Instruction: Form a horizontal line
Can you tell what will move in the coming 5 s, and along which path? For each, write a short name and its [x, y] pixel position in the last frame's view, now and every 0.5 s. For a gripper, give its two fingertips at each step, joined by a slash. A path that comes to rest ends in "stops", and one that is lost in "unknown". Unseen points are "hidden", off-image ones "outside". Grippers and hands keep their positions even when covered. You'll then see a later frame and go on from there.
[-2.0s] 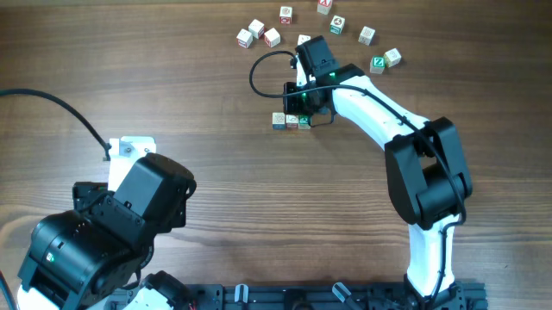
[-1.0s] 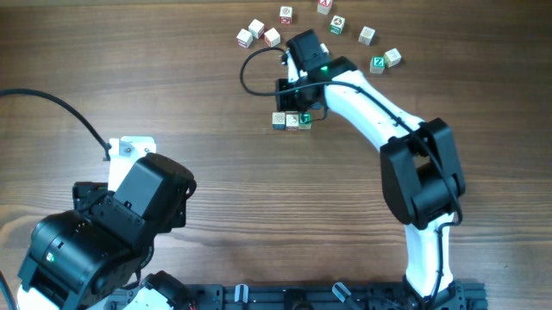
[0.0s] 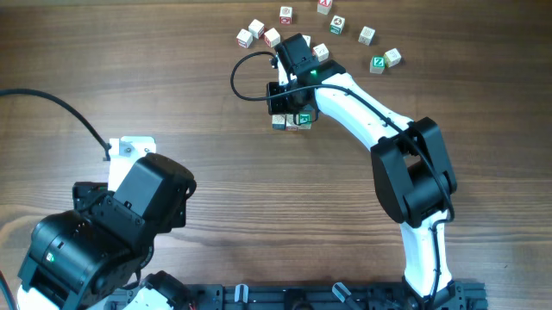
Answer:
robot's right gripper: [273, 105]/[274, 105] [276, 107]/[277, 107] [279, 101]/[279, 101] [277, 97]/[277, 97] [278, 106]/[279, 106] [279, 106]/[279, 106] [263, 110]/[264, 110] [272, 115]/[272, 115] [267, 113]/[268, 113] [272, 122]/[273, 122] [271, 118]/[272, 118]

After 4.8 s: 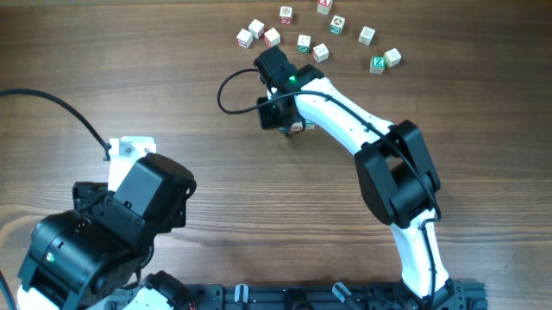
robot's right gripper: [272, 120]/[272, 120] [276, 116]/[276, 116] [270, 101]/[270, 101] [280, 100]/[280, 100] [284, 107]/[285, 107] [286, 109]/[286, 109] [284, 108]/[284, 108] [288, 110]/[289, 110] [287, 106]/[287, 106] [323, 95]/[323, 95] [313, 107]/[314, 107]

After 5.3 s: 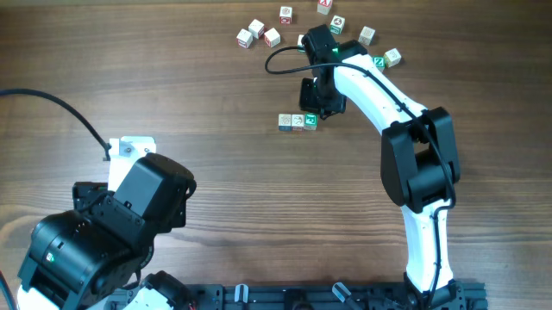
robot's right gripper: [315, 111]/[315, 111] [311, 108]/[312, 108] [309, 111]/[310, 111] [324, 110]/[325, 111] [321, 124]/[321, 124] [319, 125]/[319, 125] [317, 123]/[317, 123] [316, 121]/[316, 121] [325, 121]/[326, 121] [349, 84]/[349, 84] [359, 80]/[414, 84]

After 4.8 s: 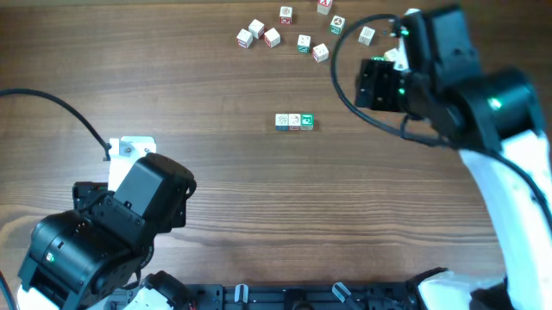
robot's right gripper: [356, 80]/[402, 83] [360, 72]/[415, 74] [416, 54]/[489, 42] [480, 151]/outside [420, 134]/[487, 119] [435, 143]/[502, 135] [437, 154]/[499, 147] [421, 150]/[474, 146] [407, 156]/[452, 158] stops

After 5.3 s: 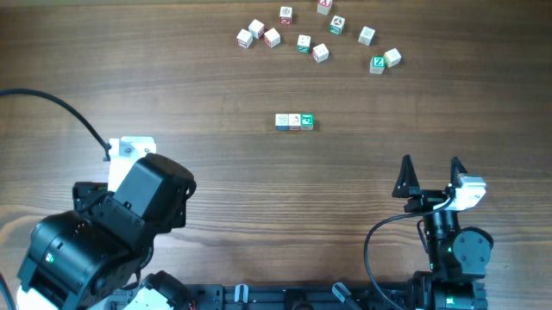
robot's left gripper: [102, 189]/[165, 189] [97, 221]/[155, 208] [158, 170]/[204, 173] [160, 164]/[203, 166] [166, 162]/[212, 170] stops

